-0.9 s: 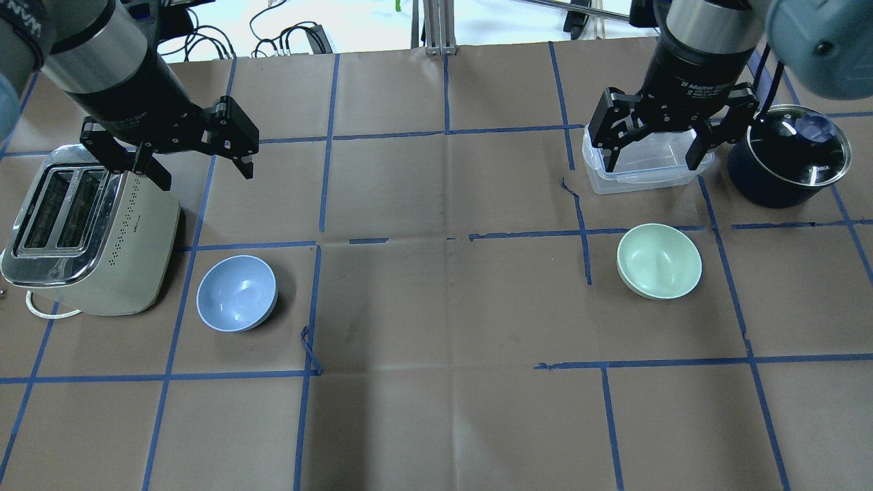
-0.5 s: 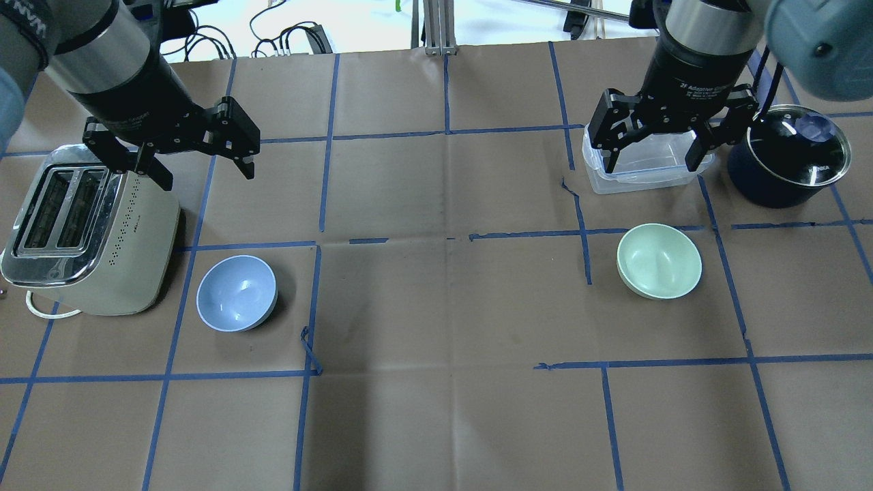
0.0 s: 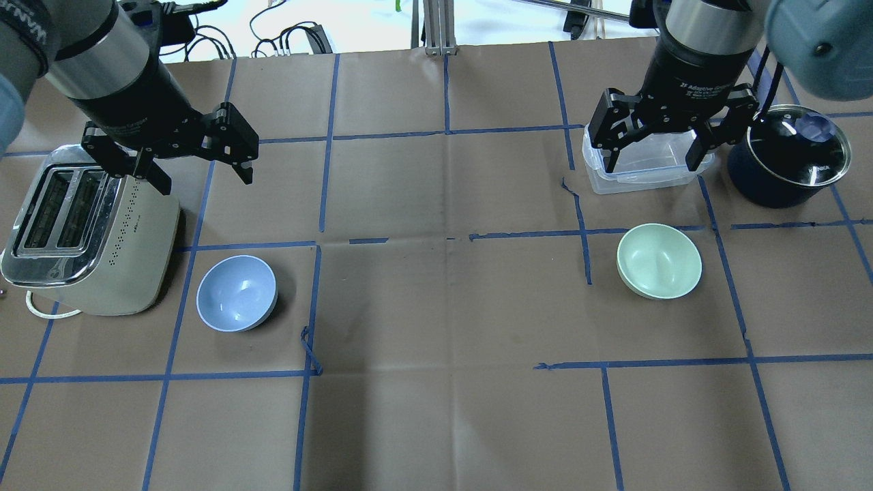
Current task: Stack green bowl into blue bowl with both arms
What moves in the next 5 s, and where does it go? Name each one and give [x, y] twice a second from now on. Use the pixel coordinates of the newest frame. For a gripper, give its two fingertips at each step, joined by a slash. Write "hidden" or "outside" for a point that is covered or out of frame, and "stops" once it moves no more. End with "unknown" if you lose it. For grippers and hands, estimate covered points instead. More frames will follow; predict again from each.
blue bowl: [236, 293] [236, 293] [236, 293] [236, 293] [236, 293] [236, 293] [242, 282] [284, 251] hidden hidden hidden
green bowl: [659, 261] [659, 261] [659, 261] [659, 261] [659, 261] [659, 261] [662, 266] [665, 258] [664, 232] [670, 207] [675, 199]
robot's left gripper: [171, 188]/[247, 177] [161, 199]/[234, 192] [187, 235]/[253, 229] [222, 258]/[278, 255] [242, 278]/[291, 276] [258, 287]/[288, 285] [274, 281]/[277, 281] [315, 247]/[317, 247] [407, 223]/[409, 223] [456, 225]/[458, 226] [462, 229]/[479, 235]
robot's right gripper: [610, 167]/[686, 166] [640, 167]/[715, 165] [718, 184]/[786, 181] [729, 217]/[790, 214] [698, 253]/[752, 251] [683, 281]/[732, 280] [690, 277]/[722, 276] [700, 266]/[702, 266] [700, 234]/[703, 234] [707, 208]/[710, 208] [719, 199]/[721, 199]

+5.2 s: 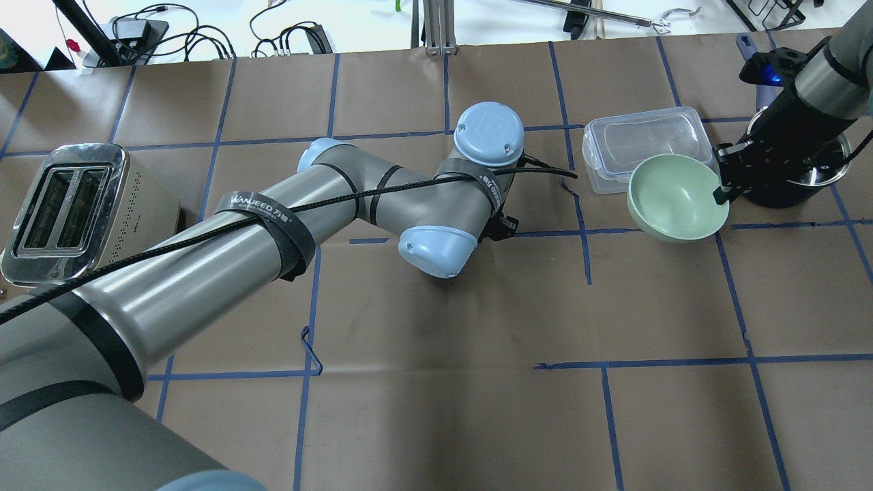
green bowl: [677, 198] [639, 193] [588, 190] [509, 194] [453, 202] [440, 215] stops
robot's left gripper: [459, 221]/[486, 231] [392, 180]/[448, 194] [270, 191]/[338, 198] [221, 191]/[294, 193] [203, 189]/[278, 187] [188, 187]/[263, 179] stops
robot's right gripper: [719, 198]/[722, 199] [711, 198]/[713, 199] [627, 195]/[630, 195] [527, 202]/[530, 203] [487, 213]/[489, 213] [477, 223]/[480, 224] [467, 220]/[480, 224] [462, 173]/[511, 186] [551, 147]/[615, 155] [610, 181]/[689, 185] [610, 184]/[688, 188]

